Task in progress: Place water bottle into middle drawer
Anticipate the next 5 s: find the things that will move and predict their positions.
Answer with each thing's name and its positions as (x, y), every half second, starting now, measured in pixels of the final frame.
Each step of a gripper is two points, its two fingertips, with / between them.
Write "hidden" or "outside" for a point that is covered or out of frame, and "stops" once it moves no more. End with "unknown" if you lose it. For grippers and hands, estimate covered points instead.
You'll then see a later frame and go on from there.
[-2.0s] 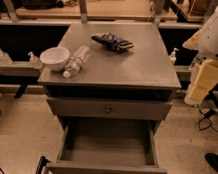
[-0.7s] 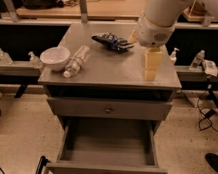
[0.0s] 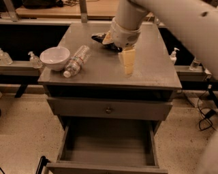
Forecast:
clear plastic water bottle: (77, 61) (77, 61) (77, 61) (77, 61) (77, 61) (76, 60) (76, 59) (78, 58) (80, 57) (85, 55) (98, 51)
robot gripper with yellow fingers: (129, 75)/(103, 43) (110, 71)/(82, 42) (100, 69)/(71, 40) (96, 62)/(64, 41) (93, 58)/(63, 43) (89, 56)/(65, 45) (85, 53)/(68, 47) (87, 51)/(71, 45) (89, 50)/(74, 43) (96, 48)/(82, 40) (111, 46)/(98, 37)

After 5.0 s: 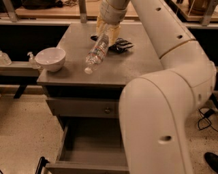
clear plastic water bottle: (98, 51) (100, 54) (99, 56) (106, 57) (116, 56) (121, 58) (118, 67) (116, 83) (115, 102) (114, 118) (114, 130)
robot gripper with yellow fingers: (111, 46)/(98, 37) (112, 48)/(100, 39) (112, 52)/(102, 42) (122, 53)/(112, 43) (137, 51)/(126, 41) (145, 54)/(137, 43) (141, 63)/(134, 51) (138, 84)/(134, 71) (137, 109)/(135, 97) (136, 130)/(135, 119) (135, 142)/(134, 132)

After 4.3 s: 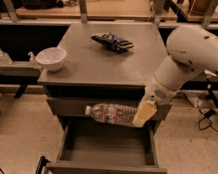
clear plastic water bottle: (114, 115) (114, 126) (115, 138) (115, 145) (114, 145) (113, 145) (111, 142) (109, 140) (107, 139) (107, 139) (109, 138)
robot gripper with yellow fingers: (136, 125)/(136, 115) (135, 138)/(134, 128) (134, 150)/(133, 141) (132, 158)/(132, 150) (130, 159)/(130, 150) (129, 158)/(129, 149) (125, 156)/(126, 148) (122, 153)/(123, 145) (120, 151)/(121, 144) (119, 150)/(121, 143) (120, 149)/(122, 141)

